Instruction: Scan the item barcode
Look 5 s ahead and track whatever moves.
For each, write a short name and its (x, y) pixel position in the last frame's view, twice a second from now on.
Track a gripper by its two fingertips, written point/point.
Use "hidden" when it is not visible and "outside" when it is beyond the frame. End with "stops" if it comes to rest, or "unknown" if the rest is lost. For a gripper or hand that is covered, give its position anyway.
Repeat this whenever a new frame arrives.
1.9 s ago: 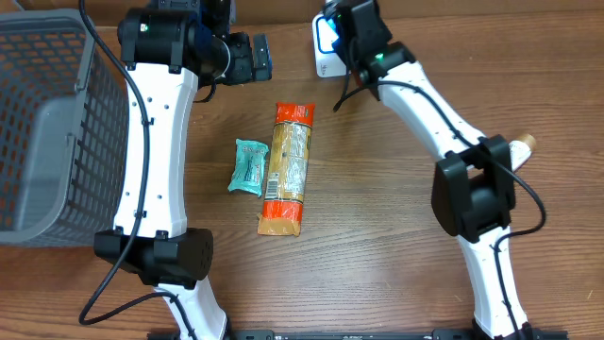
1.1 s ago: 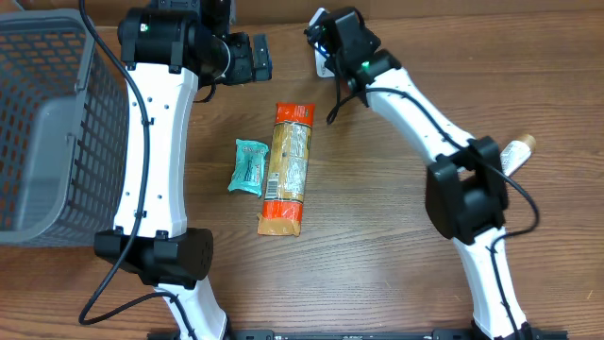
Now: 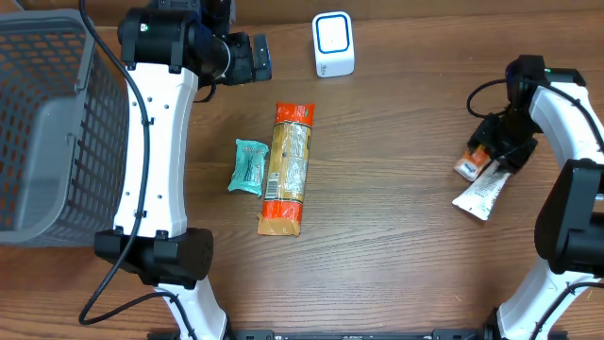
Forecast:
spaghetti pack with red ends: (287, 169) (287, 169) (287, 169) (280, 168) (274, 167) (321, 125) (391, 47) (412, 40) (412, 39) (416, 36) (386, 21)
right gripper: (472, 145)/(491, 158) (413, 138)/(449, 141) (304, 156)/(328, 110) (292, 161)/(313, 116) (281, 166)/(298, 122) (327, 121)/(338, 92) (399, 40)/(404, 34) (433, 18)/(438, 12) (433, 17)/(438, 11) (417, 31)/(423, 23) (375, 28)/(384, 19)

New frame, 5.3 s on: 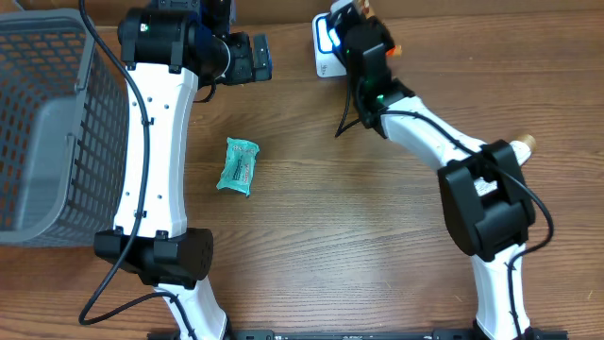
spaghetti pack with red ends: (363, 17) (355, 18) hidden (462, 154) (466, 159) (475, 167) (481, 174) stops
teal packet: (239, 166) (239, 166) (239, 166) (239, 166) (239, 166) (239, 166) (239, 166) (239, 166) (239, 166) (279, 165) (319, 164)
left gripper: (183, 42)/(261, 36) (183, 42)/(261, 36) (183, 42)/(261, 36) (183, 42)/(261, 36) (183, 42)/(261, 36) (183, 42)/(261, 36) (174, 42)/(252, 35) (131, 45)/(207, 29) (88, 47)/(161, 24) stops
right gripper: (355, 25)/(366, 19) (347, 27)/(359, 22) (356, 34)/(368, 28) (426, 108)/(439, 102) (414, 141)/(431, 131) (340, 138)/(362, 119) (277, 139)/(301, 113) (257, 158)/(274, 132) (236, 178)/(247, 151) (268, 180)/(279, 149) (301, 182)/(311, 148)

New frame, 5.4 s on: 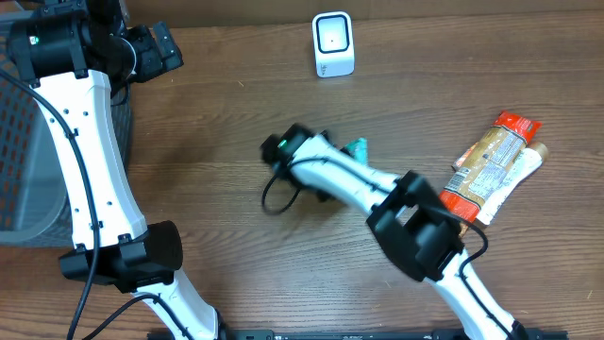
teal packet: (351, 163) (320, 185) hidden hidden (335, 175) (301, 163) (282, 159) (286, 166) (289, 163) (295, 156) (260, 163)
right gripper: (327, 184)/(337, 146) (302, 210)/(319, 182) (311, 195)/(343, 151) (310, 193)/(332, 153) (311, 193)/(323, 160) (291, 164)/(298, 147) (283, 165)/(288, 155) (283, 178)/(288, 163) (279, 182)/(280, 157) (279, 189)/(278, 160) (258, 170)/(256, 153)

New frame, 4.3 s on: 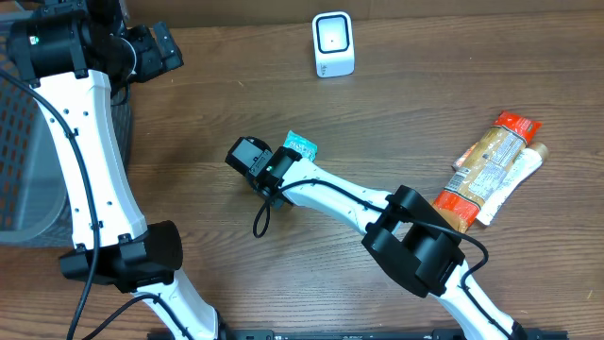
teal packet: (293, 159) (278, 159) (251, 170) (260, 178) (270, 179) (269, 179) (270, 178) (275, 168) (302, 121) (343, 62) (348, 43)
right gripper: (277, 193)/(276, 160) (269, 178)/(268, 156) (253, 166)/(252, 155) (266, 169)/(270, 161) (306, 164)/(312, 157) (319, 161)/(325, 150) (290, 170)/(289, 153) (293, 162)/(294, 151) (318, 120)/(320, 113) (361, 66)/(363, 61) (366, 53)/(367, 46)

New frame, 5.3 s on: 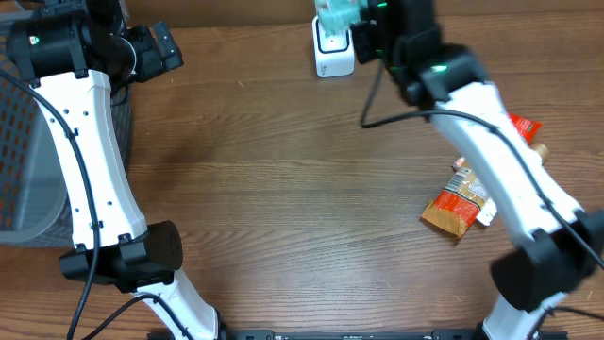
teal packet: (340, 9) hidden hidden hidden (365, 132) (369, 151) (374, 170) stops
right gripper: (355, 30)/(355, 21) (340, 8)/(349, 2) (338, 11)/(348, 5) (336, 16)/(345, 9) (364, 87)/(367, 78) (390, 137)/(385, 116) (428, 168)/(410, 127) (497, 154)/(494, 97) (492, 163)/(557, 160) (469, 182)/(527, 178) (460, 190)/(514, 185)

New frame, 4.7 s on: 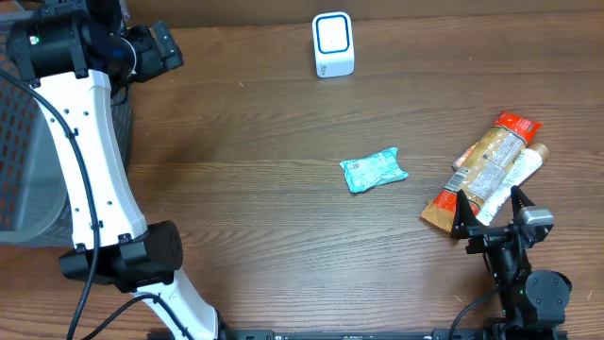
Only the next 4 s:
left gripper: (88, 47)/(161, 24) (88, 47)/(161, 24) (95, 57)/(170, 36) (126, 97)/(205, 89) (164, 173)/(231, 177) (182, 190)/(243, 195) (186, 194)/(245, 198) stops

